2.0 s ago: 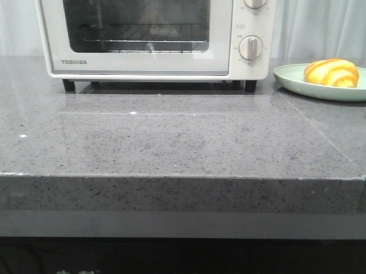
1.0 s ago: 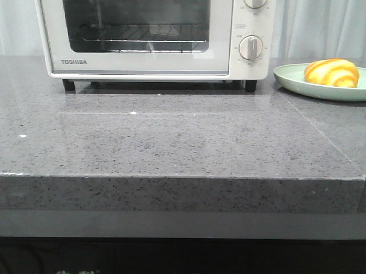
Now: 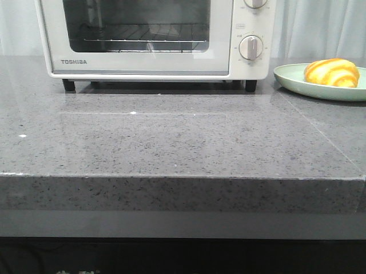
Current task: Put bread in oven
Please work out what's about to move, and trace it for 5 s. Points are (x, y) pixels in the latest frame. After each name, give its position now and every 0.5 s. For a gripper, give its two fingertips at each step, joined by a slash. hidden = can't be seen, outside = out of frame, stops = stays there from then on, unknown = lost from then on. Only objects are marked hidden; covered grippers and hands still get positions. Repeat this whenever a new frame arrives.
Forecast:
oven door with glass window: (136, 32) (136, 32) (136, 32) (136, 32) (136, 32) (136, 32) (135, 32) (131, 41) (129, 94) stops

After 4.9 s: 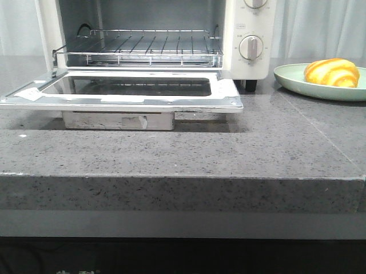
yellow croissant: (332, 74) (332, 74) (332, 74) (332, 74) (332, 74) (338, 54) (336, 13) (260, 7) (183, 2) (171, 11) (173, 22)
robot's right gripper: outside outside (341, 51)/outside (325, 75)/(361, 74) (322, 89)/(357, 88) (332, 61)/(358, 61) (363, 22)/outside (287, 9)/(320, 18) (174, 13)/(207, 12) (159, 20)/(185, 14) (167, 35)/(191, 29)

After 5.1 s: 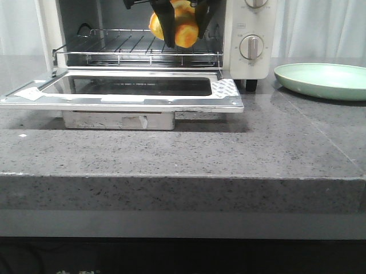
yellow croissant: (174, 25) (173, 30) stops
robot's right gripper: (167, 35)/(191, 29) (159, 38)/(195, 29) (152, 9)/(193, 3) outside outside outside stops

